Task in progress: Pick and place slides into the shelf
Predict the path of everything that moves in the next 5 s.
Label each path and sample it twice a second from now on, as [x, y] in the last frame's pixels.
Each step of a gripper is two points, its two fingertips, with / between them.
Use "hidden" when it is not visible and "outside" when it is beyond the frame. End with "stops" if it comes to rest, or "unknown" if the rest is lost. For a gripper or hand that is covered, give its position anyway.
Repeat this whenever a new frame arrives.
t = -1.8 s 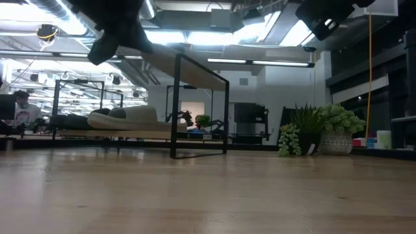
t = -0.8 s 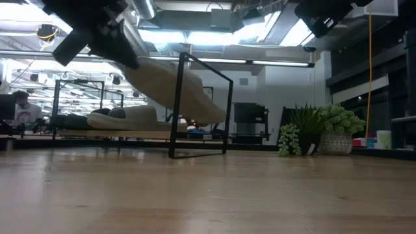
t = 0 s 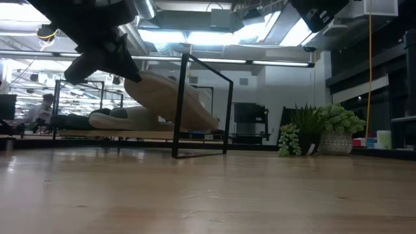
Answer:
beige slide sandal: [170, 101] [169, 105] [168, 109] [168, 113] [170, 113] [173, 117] stops
robot's left gripper: [140, 77]/[140, 78] [137, 90]/[137, 90] [136, 98]/[135, 100] [138, 101]/[136, 103] [138, 104]/[136, 106] [142, 103]/[140, 107] [139, 117]/[135, 123] [139, 98]/[135, 103] [132, 68]/[131, 68] [129, 41]/[129, 41] [128, 27]/[128, 27]
robot's right gripper: [289, 15]/[289, 16] [289, 16]/[289, 16] [289, 16]/[289, 16] [289, 16]/[289, 16] [291, 19]/[290, 19] [291, 19]/[291, 20] [291, 21]/[291, 21] [292, 21]/[291, 21] [282, 28]/[281, 28] [276, 16]/[276, 16] [294, 28]/[293, 28]

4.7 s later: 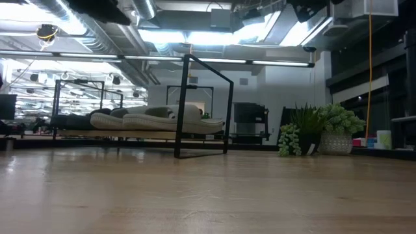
robot's left gripper: [128, 26]/[128, 26] [129, 44]/[129, 44] [135, 57]/[135, 57] [131, 63]/[131, 63] [126, 64]/[126, 64] [125, 70]/[125, 70] stops
robot's right gripper: [283, 10]/[283, 10] [298, 35]/[298, 35] [293, 40]/[293, 40] [289, 53]/[289, 53] [281, 56]/[280, 56] [293, 67]/[293, 67] [300, 78]/[300, 78] [306, 77]/[306, 78] [320, 70]/[320, 70] [337, 45]/[336, 45] [337, 45]/[335, 47]

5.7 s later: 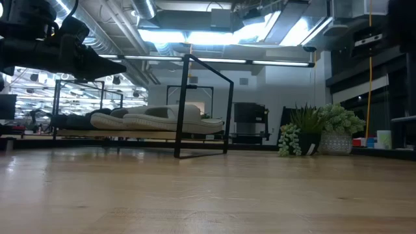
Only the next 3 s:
robot's right gripper: [385, 13]/[383, 14] outside stops

